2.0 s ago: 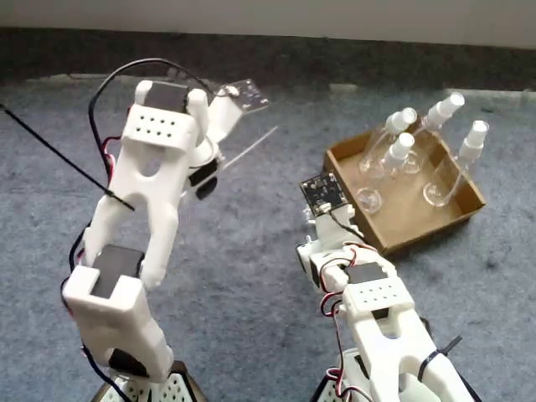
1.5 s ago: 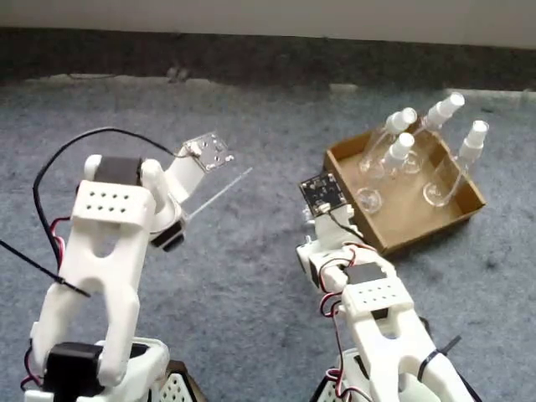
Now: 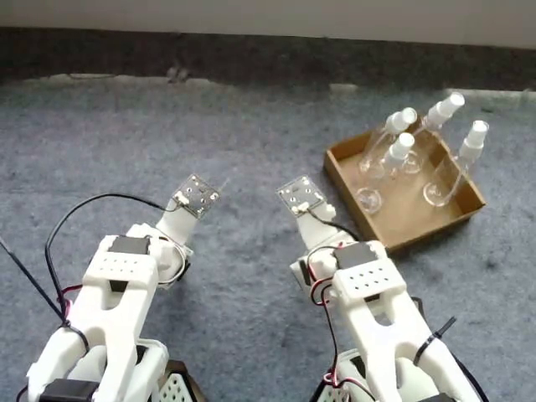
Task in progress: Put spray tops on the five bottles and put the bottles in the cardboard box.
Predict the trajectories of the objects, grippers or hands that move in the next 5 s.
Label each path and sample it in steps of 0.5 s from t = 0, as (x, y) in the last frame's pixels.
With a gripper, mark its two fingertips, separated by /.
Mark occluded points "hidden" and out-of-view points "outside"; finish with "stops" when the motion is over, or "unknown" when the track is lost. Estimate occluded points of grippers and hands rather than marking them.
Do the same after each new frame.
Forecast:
clear plastic bottle: hidden (307, 269) (305, 268) (302, 272) (303, 271) (309, 261) hidden (313, 235) (313, 231) (312, 224) (312, 221)
left gripper: (167, 237)/(179, 247) (167, 237)/(179, 247) (167, 237)/(179, 247) (167, 237)/(179, 247) (167, 237)/(179, 247) (167, 237)/(179, 247) (167, 237)/(179, 247) (167, 237)/(179, 247) (169, 229)/(177, 242) (168, 219)/(173, 235) (161, 219)/(173, 235)
right gripper: (301, 280)/(335, 265) (292, 276)/(326, 260) (289, 275)/(322, 259) (286, 278)/(318, 262) (287, 276)/(319, 260) (288, 263)/(324, 246) (286, 253)/(324, 235) (287, 242)/(326, 226) (289, 230)/(328, 214) (288, 221)/(328, 204) (289, 218)/(329, 202)

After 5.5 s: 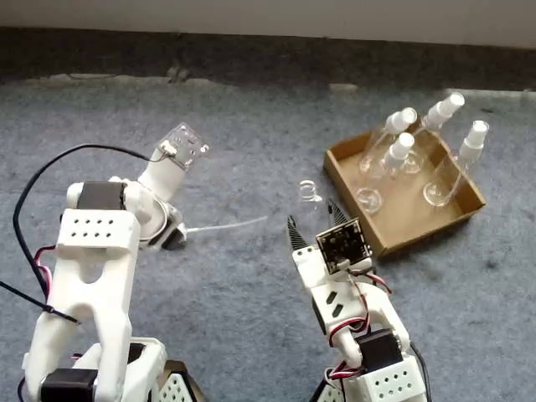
white spray top with dip tube: (188, 229) (188, 229) (188, 229) (188, 229) (188, 229) (188, 229) (181, 231) (172, 234) (163, 236) (164, 241) (164, 244)
left gripper: (153, 219)/(173, 236) (148, 227)/(174, 233) (155, 233)/(180, 222) (162, 230)/(187, 211) (163, 238)/(184, 217) (163, 240)/(182, 220) (161, 234)/(180, 220) (159, 226)/(178, 220) (157, 218)/(176, 220) (160, 224)/(179, 228) (161, 228)/(180, 233)

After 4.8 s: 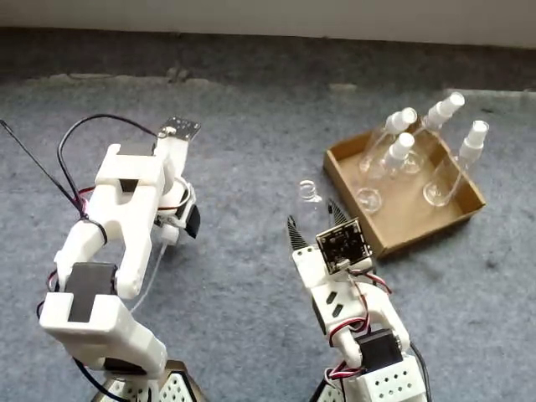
white spray top with dip tube: (165, 244) (163, 245) (163, 243) (161, 243) (155, 242) (158, 243) (167, 246) (169, 246) (169, 246) (168, 220) (176, 169)
clear plastic bottle: (312, 219) (312, 219) (312, 219) (312, 219) (312, 219) (305, 219) (293, 220) (267, 225) (284, 204) (296, 192) (286, 194)
left gripper: (162, 227)/(181, 233) (160, 229)/(178, 234) (160, 226)/(178, 232) (158, 227)/(175, 233) (152, 226)/(169, 232) (154, 228)/(172, 234) (165, 231)/(181, 238) (167, 231)/(183, 239) (167, 231)/(183, 239) (164, 201)/(184, 208) (167, 146)/(195, 152)
right gripper: (290, 215)/(330, 199) (290, 215)/(330, 199) (290, 215)/(330, 199) (290, 215)/(330, 199) (290, 215)/(330, 199) (282, 216)/(321, 198) (268, 217)/(305, 196) (243, 223)/(279, 196) (260, 200)/(301, 177) (273, 187)/(317, 166) (262, 190)/(306, 168)

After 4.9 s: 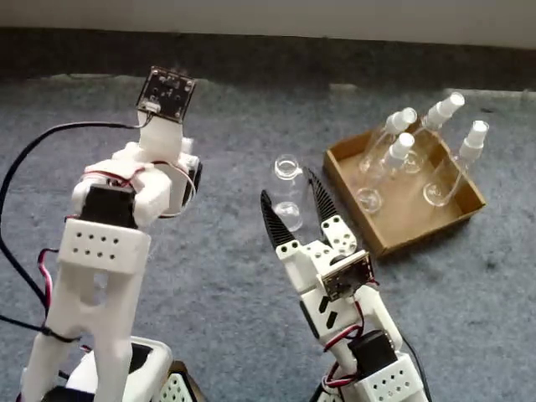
white spray top with dip tube: (167, 184) (209, 107) (157, 120) (154, 124) (163, 127) (183, 132) (207, 140) (221, 137) (244, 143) (255, 164) (260, 173)
clear plastic bottle: (286, 194) (284, 195) (284, 195) (283, 196) (282, 196) (279, 199) (273, 204) (273, 205) stops
left gripper: (160, 161)/(186, 167) (195, 88)/(234, 95) (122, 114)/(170, 105) (115, 122)/(165, 109) (124, 125)/(175, 111) (145, 124)/(195, 115) (169, 127)/(219, 123) (187, 122)/(233, 121) (220, 126)/(258, 129) (235, 148)/(270, 153) (240, 156)/(276, 162)
right gripper: (263, 190)/(307, 168) (260, 192)/(302, 168) (260, 192)/(302, 168) (260, 192)/(301, 168) (259, 193)/(300, 168) (255, 196)/(296, 171) (250, 201)/(289, 176) (250, 203)/(288, 177) (249, 204)/(287, 177) stops

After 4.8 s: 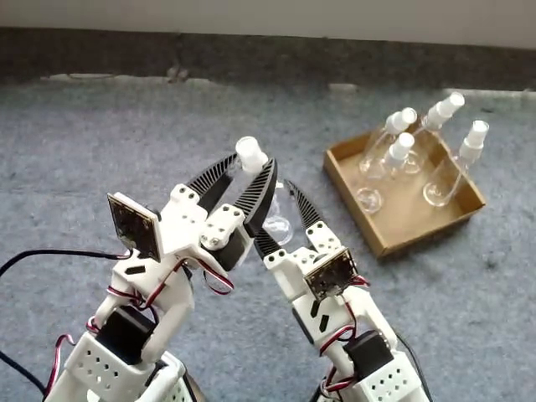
white spray top with dip tube: (257, 169) (263, 178) (267, 180) (268, 179) (268, 179) (268, 179) (288, 171) (300, 177) (302, 186) (307, 157) (261, 131)
clear plastic bottle: (272, 209) (272, 209) (273, 208) (273, 207) (273, 207) (273, 207) (292, 203) (306, 213) (309, 222) (313, 196) (270, 174)
left gripper: (238, 152)/(274, 158) (243, 161)/(279, 168) (249, 167)/(293, 182) (248, 167)/(304, 192) (241, 165)/(300, 196) (220, 200)/(279, 231) (210, 221)/(232, 230) (218, 223)/(229, 226) (241, 241)/(250, 244) (267, 263)/(276, 268) (271, 250)/(281, 259)
right gripper: (247, 207)/(285, 179) (247, 207)/(285, 179) (249, 204)/(286, 177) (250, 203)/(287, 177) (250, 203)/(287, 177) (250, 203)/(287, 177) (269, 197)/(313, 178) (283, 206)/(324, 189) (284, 218)/(324, 203) (286, 192)/(327, 176) (244, 172)/(285, 152)

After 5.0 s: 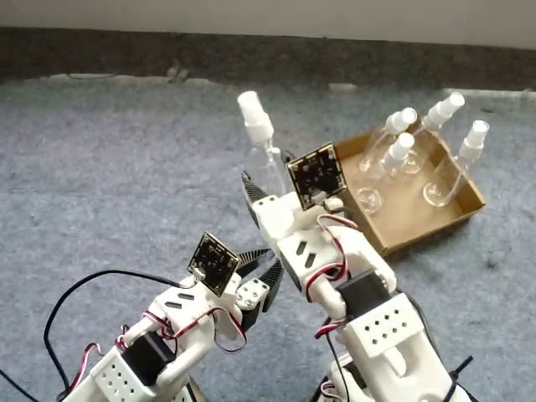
white spray top with dip tube: (261, 131) (228, 146) (247, 169) (329, 159) (414, 157) (438, 171) (431, 178) (426, 183) hidden hidden (430, 183)
clear plastic bottle: (270, 174) (237, 187) (245, 189) (325, 178) (404, 178) (425, 192) (419, 200) (414, 207) (415, 208) hidden (415, 209)
left gripper: (271, 250)/(281, 259) (245, 240)/(258, 246) (237, 221)/(250, 224) (245, 219)/(255, 222) (245, 219)/(255, 222) (245, 220)/(255, 223) (245, 224)/(254, 227) stops
right gripper: (244, 172)/(285, 152) (211, 186)/(250, 162) (218, 190)/(264, 167) (296, 173)/(346, 161) (382, 169)/(429, 169) (409, 177)/(451, 182) (405, 183)/(444, 188) (399, 191)/(437, 195) (401, 191)/(440, 196) (401, 195)/(450, 203) (410, 188)/(473, 198)

